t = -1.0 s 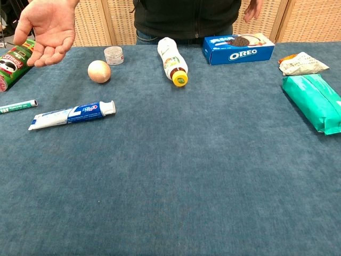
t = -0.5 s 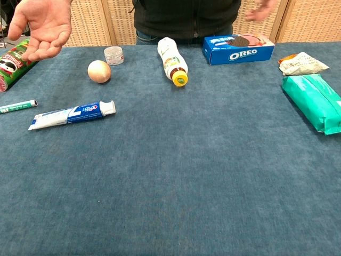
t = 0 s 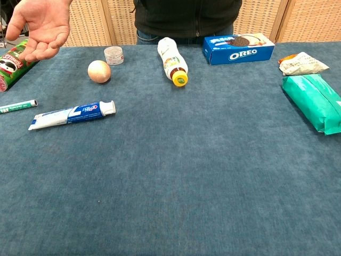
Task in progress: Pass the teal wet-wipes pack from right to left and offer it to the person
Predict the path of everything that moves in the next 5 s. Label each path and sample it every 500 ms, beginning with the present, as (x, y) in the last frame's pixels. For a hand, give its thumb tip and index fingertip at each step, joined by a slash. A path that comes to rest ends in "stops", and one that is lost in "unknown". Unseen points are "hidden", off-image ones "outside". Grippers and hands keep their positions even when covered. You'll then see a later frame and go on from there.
teal wet-wipes pack: (316, 103) (316, 103) (316, 104) (322, 101) (294, 94) (209, 108) (112, 112) (151, 143) stops
right robot hand: outside (340, 118)/(294, 97) (340, 123)/(296, 112) (337, 123)/(313, 112) (327, 102)/(302, 93) (251, 101)/(228, 90) (149, 100)/(125, 82) (197, 67)/(132, 3) outside outside outside
left robot hand: outside outside outside outside outside outside outside outside outside (23, 131)/(77, 49) (109, 161)/(167, 104)
human hand on the left: (10, 39)/(21, 58) (5, 35)/(15, 53) (3, 35)/(12, 53) (3, 37)/(13, 55) (5, 38)/(15, 57) (6, 38)/(17, 58) (3, 38)/(13, 57) (3, 39)/(13, 58) (5, 41)/(16, 60) stops

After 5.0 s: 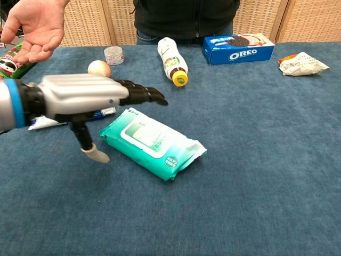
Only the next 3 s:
teal wet-wipes pack: (151, 143) (151, 143) (139, 132) (93, 66) (31, 8) (17, 15) (21, 17)
left robot hand: (109, 161)/(167, 104) (134, 170)/(188, 121) (135, 154)/(168, 122) (97, 86)/(123, 57) (34, 27)/(55, 0) (18, 36)/(37, 0) (23, 37)/(43, 0)
human hand on the left: (5, 42)/(15, 60) (6, 41)/(15, 59) (7, 42)/(17, 60) (7, 42)/(18, 61) (5, 41)/(13, 60) (2, 38)/(7, 54) (3, 35)/(7, 51)

